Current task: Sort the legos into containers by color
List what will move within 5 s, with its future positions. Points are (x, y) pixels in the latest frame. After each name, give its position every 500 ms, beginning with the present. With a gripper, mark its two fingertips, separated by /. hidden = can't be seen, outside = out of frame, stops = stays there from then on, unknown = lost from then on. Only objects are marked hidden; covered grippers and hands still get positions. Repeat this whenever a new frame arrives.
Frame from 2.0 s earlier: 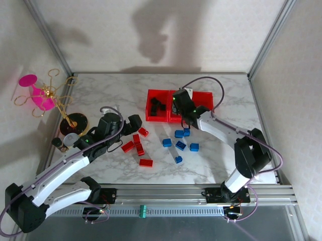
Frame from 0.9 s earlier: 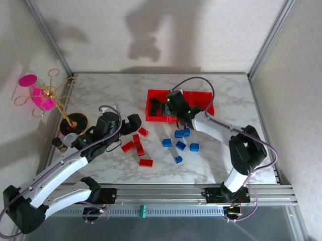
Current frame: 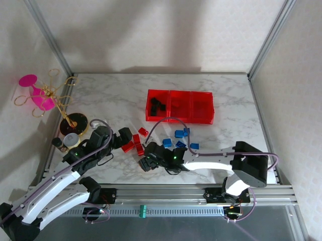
red lego brick: (146, 163) (146, 163) (146, 163) hidden hidden hidden hidden hidden (181, 110) stops
robot's left gripper: (112, 138)/(128, 131) (108, 140)/(124, 132) (107, 140)/(122, 131) (107, 140)/(122, 131) (109, 136)/(125, 128) (120, 126)/(136, 119) (125, 124)/(141, 118) (125, 123)/(141, 117) (117, 125)/(133, 119) (110, 136)/(126, 128) (107, 139)/(122, 130)
robot's right gripper: (143, 161)/(155, 152) (144, 169)/(154, 159) (144, 167)/(151, 159) (145, 164)/(149, 160) (154, 141)/(159, 139) (176, 111)/(182, 111) (178, 103)/(185, 104) (173, 102)/(183, 102) (155, 123)/(166, 120) (140, 149)/(154, 144) (136, 152)/(148, 147)

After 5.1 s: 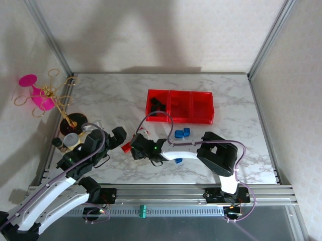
robot's left gripper: (106, 138)/(121, 130) (106, 138)/(121, 130) (106, 138)/(122, 130) (113, 134)/(128, 125) (122, 129)/(137, 122) (127, 129)/(142, 122) (125, 128)/(140, 122) (116, 130)/(131, 123) (113, 133)/(128, 125) stops
robot's right gripper: (135, 151)/(147, 147) (139, 151)/(145, 148) (140, 148)/(145, 146) (158, 126)/(163, 125) (177, 108)/(182, 109) (174, 101)/(182, 101) (166, 103)/(176, 103) (146, 130)/(158, 125) (142, 137)/(153, 131) (141, 135)/(149, 130) (143, 134)/(147, 131)

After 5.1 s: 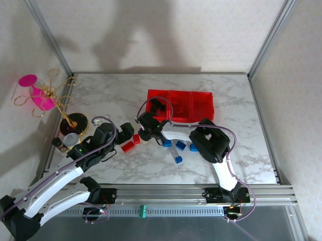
robot's left gripper: (114, 134)/(129, 126) (116, 132)/(131, 124) (126, 131)/(141, 124) (130, 129)/(145, 122) (131, 126)/(146, 120) (124, 126)/(140, 120) (114, 135)/(130, 128) (109, 137)/(124, 128) (109, 138)/(125, 129) (111, 137)/(126, 129) (117, 136)/(132, 128)
robot's right gripper: (143, 134)/(147, 131) (150, 125)/(154, 123) (171, 109)/(176, 108) (178, 103)/(183, 103) (175, 99)/(184, 100) (157, 114)/(168, 112) (142, 137)/(154, 133) (131, 136)/(144, 132) (135, 136)/(144, 134) (140, 136)/(145, 135) (149, 124)/(154, 124)

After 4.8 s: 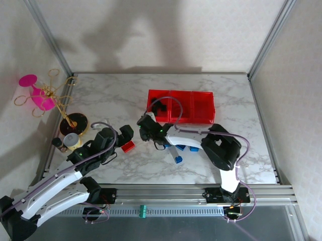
robot's left gripper: (113, 136)/(128, 128) (124, 133)/(139, 126) (131, 130)/(147, 125) (131, 128)/(147, 122) (122, 128)/(139, 122) (114, 135)/(130, 128) (107, 138)/(122, 130) (102, 139)/(118, 130) (101, 139)/(116, 130) (103, 138)/(119, 129) (107, 136)/(122, 127)
robot's right gripper: (144, 132)/(149, 131) (165, 111)/(170, 111) (177, 99)/(181, 99) (174, 95)/(184, 96) (155, 112)/(167, 111) (135, 133)/(149, 129) (125, 151)/(139, 147) (120, 148)/(132, 145) (124, 144)/(132, 142) (132, 145)/(137, 144) (139, 135)/(145, 134)

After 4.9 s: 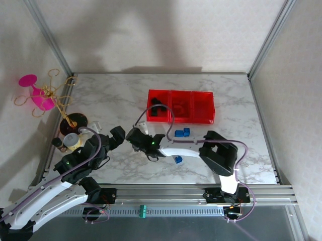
robot's left gripper: (105, 137)/(120, 128) (117, 133)/(132, 126) (125, 131)/(140, 125) (124, 131)/(140, 125) (130, 131)/(145, 126) (140, 136)/(156, 133) (144, 138)/(160, 135) (144, 137)/(160, 135) (145, 136)/(161, 134) (145, 128)/(162, 126) (143, 124)/(160, 121)
robot's right gripper: (136, 140)/(142, 139) (160, 113)/(165, 113) (177, 100)/(182, 101) (176, 94)/(186, 96) (179, 109)/(190, 111) (188, 133)/(201, 136) (190, 142)/(204, 145) (190, 143)/(199, 145) (191, 141)/(198, 142) (201, 113)/(207, 116) (200, 101)/(206, 103)

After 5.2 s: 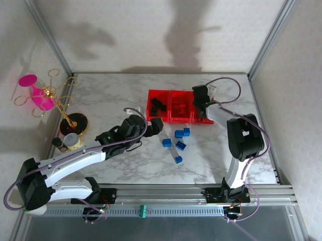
blue lego brick: (187, 132) (187, 132) (187, 132) hidden hidden hidden hidden hidden hidden hidden (204, 113)
robot's left gripper: (143, 123)/(159, 120) (142, 123)/(159, 120) (135, 126)/(151, 122) (131, 133)/(146, 128) (131, 133)/(146, 128) (131, 133)/(146, 128) (132, 134)/(147, 129) (133, 134)/(148, 129) (138, 129)/(154, 124) (143, 126)/(158, 122) (143, 124)/(159, 120)
robot's right gripper: (200, 99)/(209, 103) (193, 99)/(204, 103) (180, 112)/(194, 114) (179, 130)/(194, 131) (184, 128)/(196, 131) (186, 128)/(195, 129) (183, 129)/(193, 130) (185, 127)/(191, 128) (194, 111)/(199, 113) (201, 98)/(207, 101) (199, 95)/(208, 98)

